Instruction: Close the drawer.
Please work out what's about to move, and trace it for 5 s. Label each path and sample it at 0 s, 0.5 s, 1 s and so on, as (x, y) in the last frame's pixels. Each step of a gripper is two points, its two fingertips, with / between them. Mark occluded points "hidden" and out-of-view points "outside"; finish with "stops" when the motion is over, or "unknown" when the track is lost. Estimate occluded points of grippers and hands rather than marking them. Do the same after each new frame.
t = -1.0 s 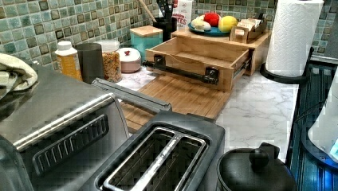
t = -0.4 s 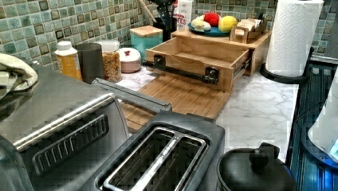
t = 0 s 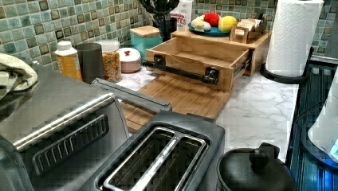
wooden drawer with black handle: (198, 61) (198, 61) (198, 61) (198, 61) (198, 61) (200, 59) (207, 55) (213, 51) (218, 47) stops
black robot gripper: (163, 36)/(166, 37) (161, 51)/(164, 52) (164, 72)/(167, 72) (172, 83)/(175, 84) (171, 83)/(174, 83) (175, 79)/(179, 80) (183, 74)/(186, 74) (193, 67)/(196, 67) (201, 60)/(204, 61) (204, 58)/(208, 59) (204, 58)/(208, 59)

